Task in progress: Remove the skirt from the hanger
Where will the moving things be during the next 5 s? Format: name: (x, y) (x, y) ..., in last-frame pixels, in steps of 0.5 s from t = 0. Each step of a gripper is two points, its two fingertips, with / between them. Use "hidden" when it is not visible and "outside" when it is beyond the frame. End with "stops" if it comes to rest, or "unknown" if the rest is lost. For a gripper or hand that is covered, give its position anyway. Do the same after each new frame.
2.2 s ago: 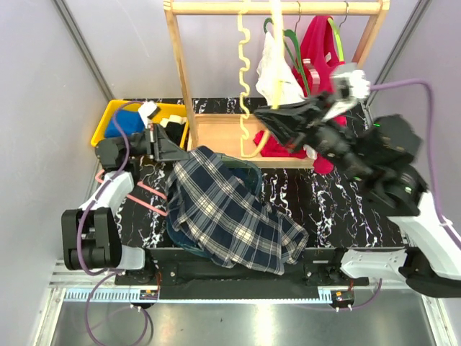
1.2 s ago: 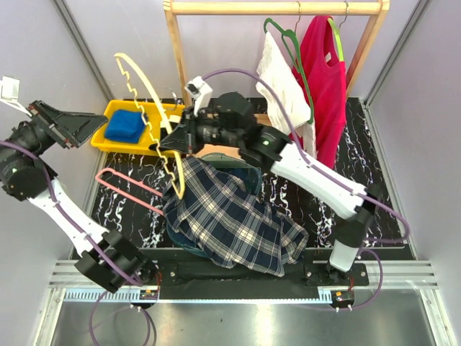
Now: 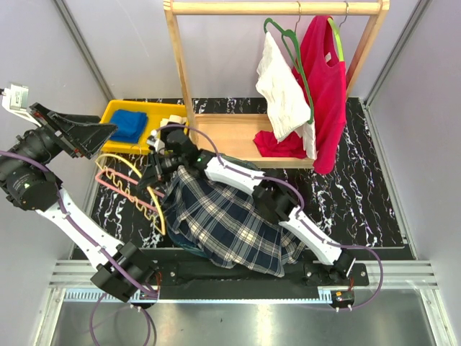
yellow wavy hanger: (133, 191) (134, 200) (138, 198) stops
navy plaid skirt: (229, 218) (229, 221) (229, 221) (229, 221) (229, 221) (229, 220) (229, 216) (213, 175) (203, 161) (225, 198) (238, 203)
robot's left gripper: (99, 117)/(115, 123) (98, 116)/(113, 122) (98, 119)/(111, 123) (100, 121)/(111, 124) (105, 124)/(115, 127) (106, 124)/(117, 128) (106, 124)/(117, 128) (109, 126)/(119, 130) (111, 129)/(121, 133) (115, 128)/(124, 132) (122, 129)/(130, 135)
robot's right gripper: (139, 190)/(140, 190) (136, 199)/(150, 199) (161, 136)/(182, 125) (245, 210)/(264, 194) (245, 218)/(266, 208) (238, 215)/(257, 210) (243, 203)/(243, 203) (208, 68)/(208, 68) (193, 126)/(193, 126) (266, 158)/(266, 158) (221, 152)/(221, 152)

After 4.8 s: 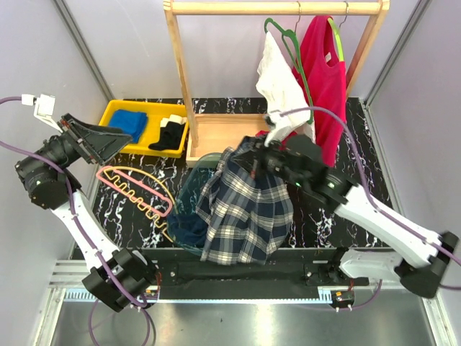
navy plaid skirt: (246, 205) (225, 202) (228, 216) (228, 215) stops
white skirt: (285, 94) (285, 94) (285, 94) (285, 94) (285, 94) (285, 94) (285, 94) (274, 94) (264, 100) (266, 109) (265, 120)
dark green hanger: (292, 63) (292, 63) (292, 63) (292, 63) (292, 63) (292, 63) (292, 63) (285, 62) (272, 62) (282, 68) (295, 73)
robot's left gripper: (122, 129)/(130, 135) (122, 129)/(131, 135) (120, 128)/(127, 131) (119, 126)/(124, 128) (117, 124)/(123, 126) (118, 125)/(122, 125) (119, 127)/(123, 127) (121, 131)/(123, 129) (92, 26)/(105, 42) (190, 116)/(210, 122) (170, 129)/(183, 133)
robot's right gripper: (235, 158)/(235, 158) (187, 147)/(187, 147) (214, 205)/(214, 205) (195, 211)/(212, 208) (188, 133)/(212, 122) (279, 49)/(306, 50) (288, 54)/(311, 55) (283, 66)/(284, 66) (275, 62)/(275, 62) (288, 70)/(288, 70) (311, 86)/(311, 86)

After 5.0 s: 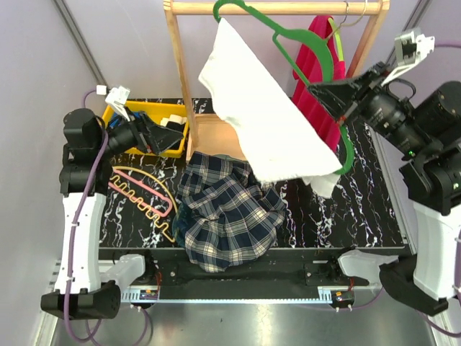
white skirt: (265, 119) (261, 134) (255, 146) (254, 151) (248, 151) (241, 158) (244, 168) (252, 157) (257, 147) (243, 160) (229, 172)
dark green hanger: (295, 72) (288, 92) (281, 107) (276, 113) (268, 114) (263, 120) (279, 129) (301, 126) (323, 122) (330, 121) (337, 119)
robot's left gripper: (168, 129)/(184, 134) (183, 122)/(181, 121) (186, 125)/(183, 122) (190, 121)/(185, 119) (198, 119)/(191, 117) (195, 119)/(194, 119) (197, 148)/(197, 148) (188, 155)/(188, 155) (187, 158)/(187, 158) (198, 171)/(198, 171) (212, 151)/(212, 151)
robot's right gripper: (311, 83)/(311, 83) (300, 110)/(300, 110) (297, 115)/(297, 115) (292, 120)/(292, 120) (285, 121)/(285, 121) (276, 125)/(276, 125) (295, 127)/(295, 127) (315, 129)/(315, 129) (339, 123)/(339, 123) (367, 116)/(367, 116) (354, 119)/(354, 119)

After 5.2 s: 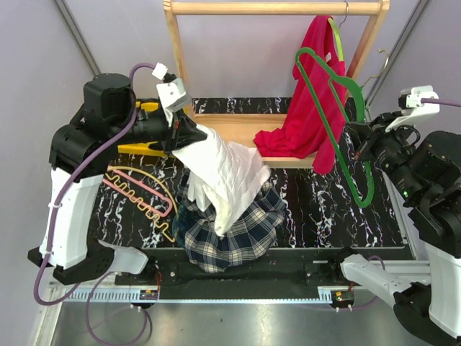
white skirt: (223, 177) (227, 191) (227, 194) stops
dark green hanger: (340, 119) (339, 119) (334, 122) (313, 120) (269, 119) (152, 153) (125, 165) (138, 191) stops
robot's left gripper: (207, 135)/(207, 135) (224, 188)/(224, 188) (220, 223)/(225, 242) (217, 180)/(225, 207) (160, 145)/(181, 174) (117, 145)/(148, 170) (112, 154)/(142, 180) (117, 146)/(147, 172) (137, 137)/(165, 165) (153, 139)/(178, 160) (149, 142)/(175, 162)
robot's right gripper: (349, 122)/(349, 122) (349, 123)/(349, 123) (344, 126)/(344, 126) (326, 126)/(326, 126) (284, 114)/(284, 114) (163, 153)/(163, 153) (132, 165)/(132, 165) (143, 187)/(154, 184) (208, 85)/(237, 77) (322, 47)/(358, 50) (326, 50)/(357, 54)

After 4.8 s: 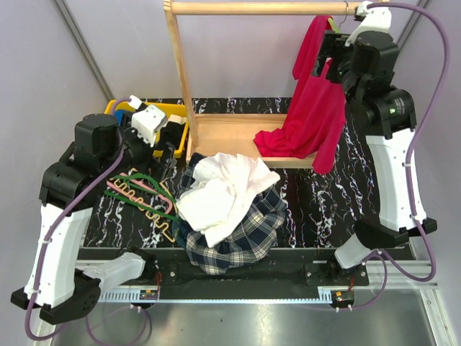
red garment: (314, 102) (314, 102) (310, 103) (311, 103) (313, 113) (302, 155) (296, 152) (292, 168) (294, 165) (292, 167) (285, 164)
lime green hanger: (333, 49) (333, 49) (330, 47) (329, 45) (324, 56) (302, 120) (286, 124) (288, 141) (289, 140) (289, 142) (290, 138)
robot's left gripper: (151, 141)/(176, 161) (148, 142)/(174, 162) (148, 141)/(174, 161) (149, 141)/(175, 160) (153, 140)/(178, 158) (179, 126)/(199, 147) (202, 130)/(217, 152) (187, 89)/(205, 110) (221, 125)/(213, 138) (222, 129)/(222, 129) (158, 112)/(158, 112)
robot's right gripper: (319, 57)/(350, 61) (332, 45)/(356, 51) (331, 49)/(331, 49) (336, 40)/(336, 40) (328, 57)/(328, 57) (312, 129)/(312, 129) (301, 125)/(301, 125) (308, 143)/(308, 143) (309, 141)/(309, 141) (309, 144)/(309, 144) (331, 130)/(331, 130)

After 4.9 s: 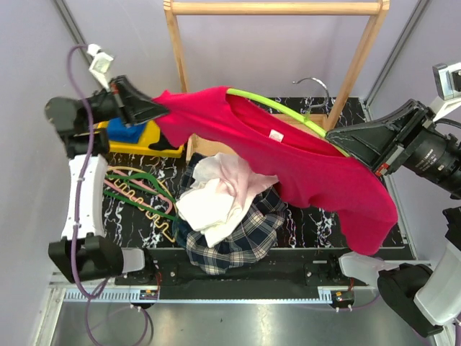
navy plaid skirt: (229, 215) (228, 218) (228, 219) (228, 219) (228, 219) (228, 219) (224, 224) stops
white skirt: (224, 195) (220, 199) (218, 200) (218, 200) (218, 201) (218, 202) (213, 205) stops
red garment: (292, 160) (251, 183) (232, 195) (232, 195) (232, 195) (231, 197) (234, 197) (243, 193) (248, 201) (239, 199) (231, 192)
lime green hanger: (297, 132) (255, 164) (235, 180) (235, 180) (234, 180) (229, 181) (244, 187) (281, 196) (292, 185) (296, 76) (349, 47)
robot's left gripper: (169, 108)/(169, 108) (149, 122)/(149, 122) (183, 132)/(182, 132) (184, 136)/(184, 136) (184, 137)/(184, 138) (184, 138)/(184, 138) (184, 139)/(184, 139) (183, 139)/(183, 139) (183, 139)/(183, 139) (183, 152)/(183, 152) (178, 153)/(178, 153)
robot's right gripper: (331, 130)/(331, 130) (361, 141)/(361, 141) (272, 163)/(278, 165) (242, 170)/(250, 166) (229, 152)/(237, 144) (214, 167)/(220, 159) (227, 161)/(227, 161) (289, 184)/(289, 184) (306, 183)/(306, 183) (310, 49)/(310, 49) (422, 18)/(422, 18)

